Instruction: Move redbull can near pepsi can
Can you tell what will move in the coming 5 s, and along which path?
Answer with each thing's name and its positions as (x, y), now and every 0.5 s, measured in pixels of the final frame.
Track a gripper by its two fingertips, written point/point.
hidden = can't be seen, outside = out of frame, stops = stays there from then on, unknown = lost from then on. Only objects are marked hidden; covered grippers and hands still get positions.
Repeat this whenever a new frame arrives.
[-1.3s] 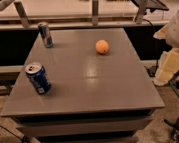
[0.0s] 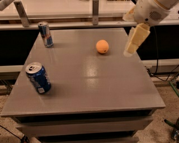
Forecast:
slim blue and silver Red Bull can: (46, 35) (46, 35) (46, 35) (46, 35) (46, 35) (46, 35) (46, 35) (46, 35) (46, 35) (47, 34) (51, 34)
white gripper with yellow fingers: (127, 54)/(124, 18) (101, 43)/(99, 12) (81, 36)/(81, 5) (78, 36)/(79, 5) (70, 37)/(74, 6) (63, 39)/(69, 12) (54, 42)/(61, 19) (46, 42)/(53, 21) (42, 37)/(46, 25) (43, 35)/(47, 26) (48, 34)/(51, 26)

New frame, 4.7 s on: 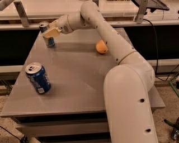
slim blue and silver Red Bull can: (47, 34) (51, 34) (48, 36) (43, 42) (37, 53) (41, 58) (46, 60) (51, 61) (56, 63) (60, 60) (59, 58)
white gripper with yellow fingers: (43, 35)/(47, 27) (47, 34)/(51, 26) (44, 37)/(48, 28) (39, 43)/(43, 33) (33, 54)/(37, 43) (37, 59)/(42, 47) (43, 62)/(46, 48) (49, 64)/(49, 48) (56, 66)/(51, 47) (70, 79)/(57, 50) (72, 80)/(60, 49)

